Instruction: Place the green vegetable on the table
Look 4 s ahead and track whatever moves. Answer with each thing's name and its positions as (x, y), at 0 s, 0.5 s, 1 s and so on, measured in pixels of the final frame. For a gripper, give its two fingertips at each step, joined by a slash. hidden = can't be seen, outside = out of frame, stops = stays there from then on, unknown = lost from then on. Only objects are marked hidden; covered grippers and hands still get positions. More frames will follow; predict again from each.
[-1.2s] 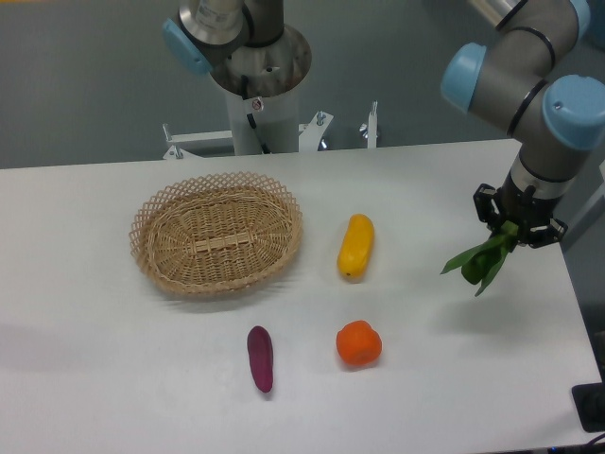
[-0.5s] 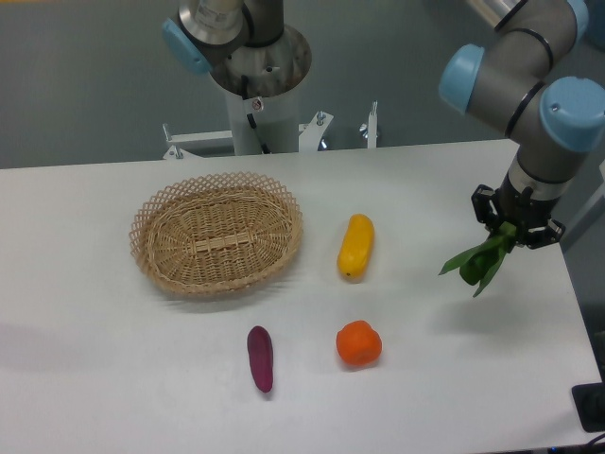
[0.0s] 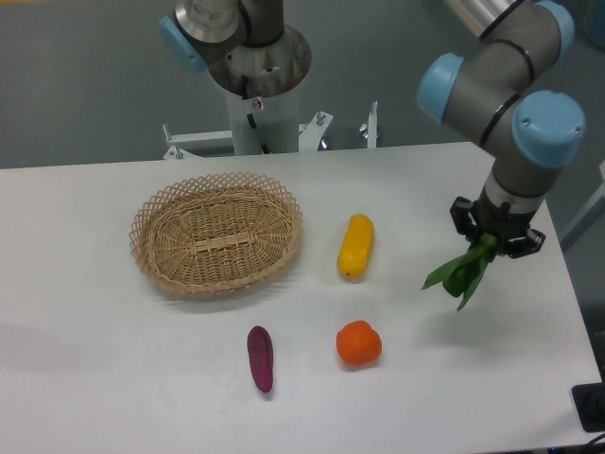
green leafy bok choy: (464, 270) (441, 282) (418, 294) (395, 306) stops
gripper: (488, 252)/(481, 249) (446, 281)/(439, 278) (418, 288)/(407, 282) (438, 289)/(393, 264) (457, 286)/(409, 262) (498, 273)/(445, 251) (528, 260)/(477, 232) (541, 260)/(491, 230) (540, 259)/(491, 230)

